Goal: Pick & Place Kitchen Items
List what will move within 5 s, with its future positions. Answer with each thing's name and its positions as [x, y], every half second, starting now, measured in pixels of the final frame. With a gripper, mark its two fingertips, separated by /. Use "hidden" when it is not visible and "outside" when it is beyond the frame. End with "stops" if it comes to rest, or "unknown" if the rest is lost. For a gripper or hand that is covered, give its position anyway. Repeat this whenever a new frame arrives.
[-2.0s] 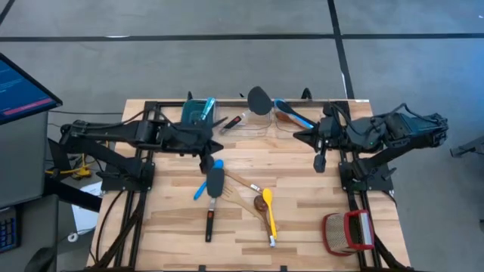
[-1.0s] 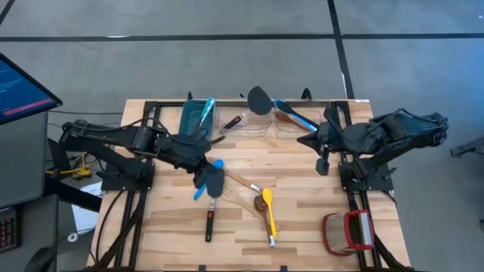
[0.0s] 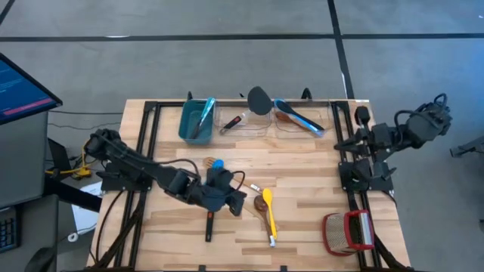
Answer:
robot's left gripper: [246, 194]/[246, 194] [268, 194]/[268, 194] [280, 206]/[281, 206] [270, 204]/[270, 204] [235, 205]/[235, 205] [210, 218]/[210, 218] [208, 215]/[212, 216] [207, 211]/[218, 213] [208, 213]/[219, 214] [207, 213]/[217, 214] [210, 213]/[215, 214]
robot's right gripper: [335, 148]/[335, 147] [338, 146]/[338, 146] [344, 141]/[344, 141] [344, 141]/[344, 141] [344, 141]/[344, 141] [342, 143]/[342, 143] stops

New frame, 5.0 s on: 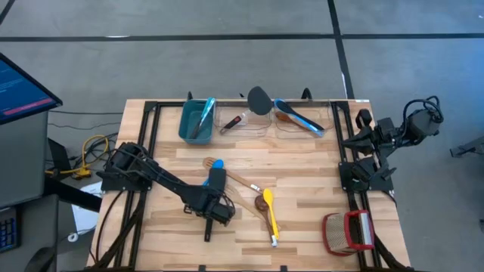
black spatula with long blade: [213, 202] [216, 198] [223, 191] [236, 173] [249, 154] [244, 107] [239, 92] [236, 86] [244, 100] [245, 106] [243, 104]
robot's left gripper: [210, 213]/[215, 214] [214, 211]/[218, 211] [221, 204]/[225, 205] [244, 189]/[247, 191] [252, 162]/[255, 165] [248, 118]/[251, 121] [240, 98]/[243, 101] [230, 88]/[233, 91] [241, 104]/[243, 107] [242, 108]/[244, 111] [237, 107]/[239, 110]
robot's right gripper: [341, 144]/[341, 144] [340, 145]/[340, 145] [341, 145]/[341, 145] [341, 145]/[341, 145] [341, 145]/[341, 145] [339, 135]/[339, 135] [337, 131]/[337, 131] stops

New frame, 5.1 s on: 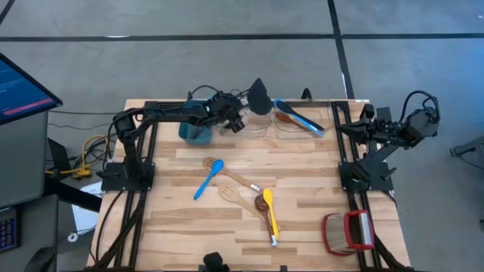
robot's left gripper: [237, 106]/[239, 110] [236, 111]/[238, 114] [236, 109]/[239, 114] [236, 101]/[241, 109] [232, 83]/[239, 91] [227, 83]/[234, 90] [236, 105]/[241, 114] [240, 128]/[243, 136] [255, 156]/[256, 161] [259, 177]/[259, 180] [262, 177]/[262, 177]

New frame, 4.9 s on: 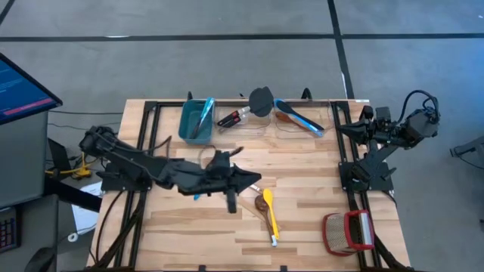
small blue spoon: [209, 178] [209, 178] [209, 178] [209, 178] [209, 178] [209, 178] [211, 180] [213, 181] [213, 164] [218, 140] [234, 128]
robot's left gripper: [261, 176]/[261, 176] [237, 176]/[237, 176] [214, 187]/[214, 187] [214, 181]/[216, 183] [205, 177]/[212, 183] [204, 182]/[210, 187] [207, 183]/[211, 186] [209, 184]/[209, 184] [209, 176]/[210, 176] [219, 143]/[219, 144] [234, 132]/[235, 132]

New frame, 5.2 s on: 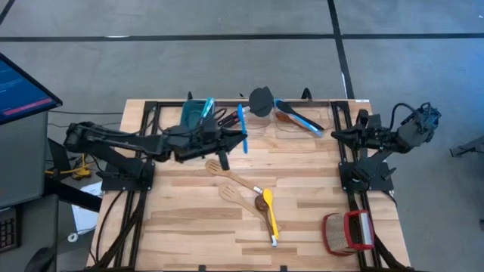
small blue spoon: [243, 128] [251, 134] [256, 136] [258, 136] [258, 137] [259, 139] [259, 136] [268, 129] [282, 114] [306, 110] [316, 105]
robot's left gripper: [246, 133]/[246, 133] [258, 137]/[258, 138] [260, 142]/[260, 142] [262, 144]/[262, 145] [262, 145]/[262, 145] [262, 147]/[262, 147] [262, 142]/[262, 145] [258, 134]/[260, 144] [243, 122]/[245, 132] [243, 130]/[244, 140] [243, 128]/[244, 138]
robot's right gripper: [331, 134]/[331, 134] [318, 144]/[320, 135] [292, 152]/[294, 140] [269, 157]/[269, 146] [256, 162]/[254, 150] [254, 154]/[253, 150] [255, 153]/[255, 150] [260, 150]/[259, 147] [284, 125]/[285, 122] [300, 123]/[301, 121] [312, 116]/[314, 114]

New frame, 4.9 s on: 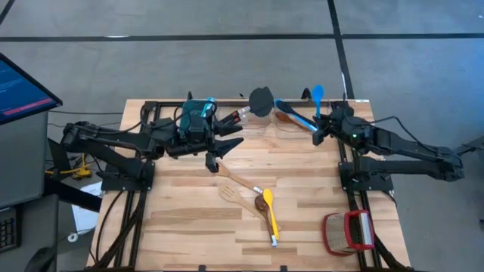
small blue spoon: [318, 106] [306, 102] [299, 105] [296, 111] [294, 116] stops
robot's left gripper: [243, 128]/[244, 138] [243, 129]/[244, 138] [243, 129]/[244, 139] [243, 129]/[244, 139] [243, 129]/[244, 139] [243, 129]/[244, 139] [243, 129]/[244, 139] [243, 130]/[244, 140] [243, 131]/[244, 140] [244, 134]/[245, 143] [244, 150]/[244, 159]
robot's right gripper: [313, 116]/[315, 115] [303, 111]/[305, 110] [296, 113]/[298, 113] [293, 119]/[295, 118] [294, 122]/[300, 119] [294, 117]/[302, 113] [295, 106]/[300, 103] [296, 119]/[295, 117] [299, 131]/[299, 131] [299, 145]/[299, 145] [290, 159]/[290, 159]

